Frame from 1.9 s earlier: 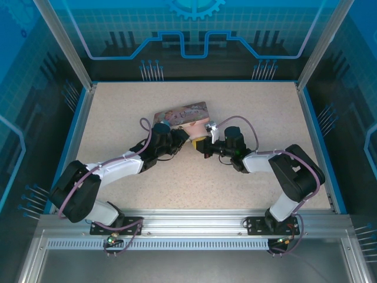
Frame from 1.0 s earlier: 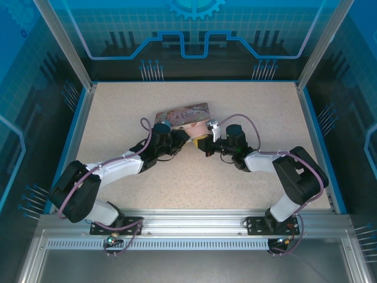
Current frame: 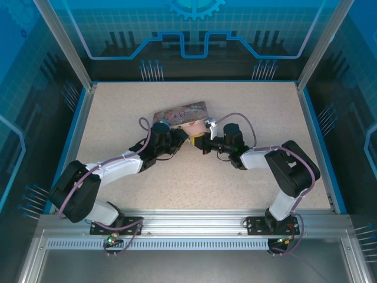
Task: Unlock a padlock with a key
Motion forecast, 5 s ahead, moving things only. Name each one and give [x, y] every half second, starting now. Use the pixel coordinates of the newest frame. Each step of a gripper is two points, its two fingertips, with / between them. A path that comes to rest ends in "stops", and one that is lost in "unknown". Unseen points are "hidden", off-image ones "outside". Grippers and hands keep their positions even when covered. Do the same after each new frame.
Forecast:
small silver keys on a ring: [190, 139] [188, 137] [187, 136] [187, 136] [187, 137] [187, 137] [186, 137] [185, 139] [184, 141] [185, 143] [188, 148]
robot's right gripper: [192, 136]/[192, 136] [191, 134]/[191, 134] [190, 132]/[190, 132] [189, 131]/[189, 131] [189, 133]/[189, 133] [189, 134]/[190, 135] [187, 134]/[187, 135] [187, 135]/[187, 135] [187, 136]/[187, 136] [186, 137]/[185, 141] [192, 143]/[191, 151]

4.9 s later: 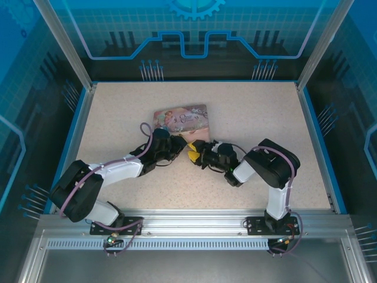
pink illustrated tin box: [182, 126] [182, 128] [182, 129] [183, 130] [183, 131] [184, 131] [186, 130] [193, 127] stops
small blue padlock: hidden hidden hidden hidden [180, 153] [180, 152] [184, 151] [193, 148] stops
small silver keys on a ring: [188, 147] [188, 148] [186, 152] [184, 156] [183, 160] [183, 161] [184, 160] [189, 156] stops
robot's left gripper: [182, 141]/[184, 139] [181, 143]/[183, 141] [179, 147]/[182, 146] [178, 151]/[181, 149] [162, 150]/[172, 143] [141, 133]/[153, 122] [158, 128]/[167, 122] [162, 127]/[171, 121] [160, 119]/[169, 114] [169, 113]/[178, 109] [170, 114]/[179, 109]
robot's right gripper: [191, 142]/[190, 150] [202, 145]/[204, 153] [222, 139]/[230, 144] [226, 145]/[237, 149] [213, 143]/[231, 146] [198, 130]/[215, 135] [199, 122]/[215, 127] [218, 114]/[236, 119] [208, 150]/[219, 154] [194, 154]/[200, 158] [194, 151]/[198, 154]

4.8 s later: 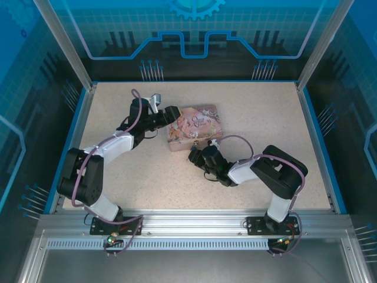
pink illustrated tin box: [194, 127] [194, 127] [194, 127] [194, 127] [194, 127] [194, 127] [195, 127] [197, 127] [201, 128] [204, 128] [206, 131]
small silver keys on a ring: [190, 156] [190, 156] [190, 156] [190, 155] [190, 155] [190, 155] [190, 155] [193, 156] [199, 156] [204, 155] [208, 159]
robot's left gripper: [170, 113]/[179, 109] [170, 114]/[179, 110] [171, 114]/[180, 110] [171, 115]/[180, 111] [171, 115]/[180, 111] [171, 115]/[180, 110] [172, 115]/[181, 110] [173, 116]/[182, 111] [176, 122]/[185, 117] [182, 115]/[192, 112] [184, 114]/[194, 111]
robot's right gripper: [193, 151]/[198, 155] [193, 148]/[197, 151] [194, 149]/[196, 150] [199, 151]/[201, 153] [195, 145]/[203, 148] [192, 146]/[199, 147] [194, 147]/[198, 148] [201, 148]/[202, 148] [209, 147]/[209, 147] [213, 147]/[215, 148] [217, 155]/[228, 158]

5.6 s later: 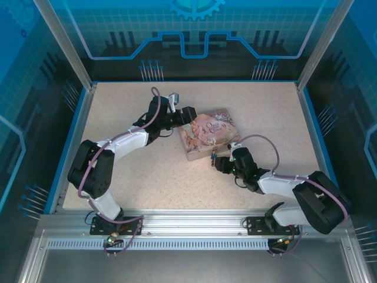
pink illustrated tin box: [209, 134] [209, 134] [209, 134] [210, 133] [213, 132] [215, 131] [215, 130] [214, 129] [214, 127] stops
small blue padlock: [214, 156] [214, 156] [214, 156] [217, 154] [221, 152] [223, 151] [224, 150] hidden hidden hidden hidden
small silver keys on a ring: [213, 163] [213, 163] [213, 163] [215, 162] [218, 160] [219, 159] [222, 157] [224, 154] [226, 151] [228, 150] [229, 149]
robot's left gripper: [185, 114]/[195, 111] [185, 114]/[195, 111] [185, 114]/[195, 110] [185, 113]/[196, 110] [190, 119]/[200, 116] [202, 125]/[212, 123] stops
robot's right gripper: [219, 157]/[226, 158] [214, 157]/[219, 158] [215, 156]/[217, 157] [219, 155]/[219, 155] [224, 153]/[224, 153] [224, 153]/[224, 153] [229, 150]/[229, 150] [230, 145]/[230, 145] [231, 143]/[231, 143] [232, 143]/[232, 143] [233, 139]/[233, 139]

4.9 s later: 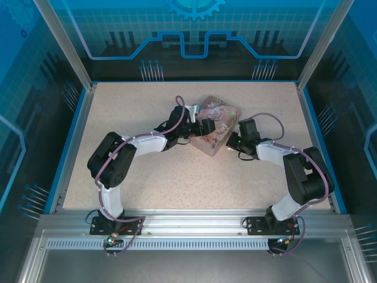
small blue padlock: hidden hidden hidden hidden hidden [229, 149] [229, 149] [229, 149] [237, 143] [242, 142] [238, 155]
small silver keys on a ring: [230, 148] [227, 151] [225, 153] [225, 156] [226, 157] [227, 157] [226, 156] [226, 155] [233, 149] [238, 148] [235, 162]
robot's left gripper: [204, 124]/[215, 123] [204, 125]/[214, 123] [194, 126]/[204, 124] [205, 126]/[216, 125] [220, 126]/[231, 126] [219, 128]/[230, 128] [219, 128]/[230, 128] [218, 129]/[229, 128] [218, 129]/[228, 129] [214, 128]/[224, 128] [193, 120]/[207, 117]
robot's right gripper: [233, 140]/[233, 140] [233, 139]/[234, 139] [229, 146]/[229, 147] [229, 151]/[229, 151] [230, 151]/[230, 151] [231, 151]/[231, 151] [232, 151]/[232, 151] [231, 150]/[231, 150] [237, 145]/[237, 145] [246, 145]/[246, 145] [229, 167]/[229, 167]

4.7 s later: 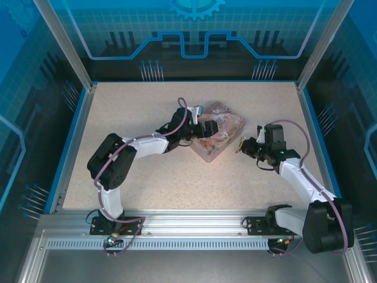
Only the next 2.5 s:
pink illustrated tin box: [214, 131] [209, 131] [206, 131] stops
small blue padlock: [242, 143] [236, 163] [230, 179] stops
small silver keys on a ring: [238, 150] [232, 170] [228, 186] stops
robot's left gripper: [206, 125]/[217, 124] [182, 111]/[196, 108] [148, 115]/[164, 110] [116, 130]/[137, 125] [115, 134]/[135, 131] [120, 130]/[139, 129]
robot's right gripper: [244, 145]/[245, 145] [227, 179]/[227, 179] [236, 163]/[247, 167] [253, 141]/[274, 143] [250, 134]/[270, 135] [245, 132]/[265, 131]

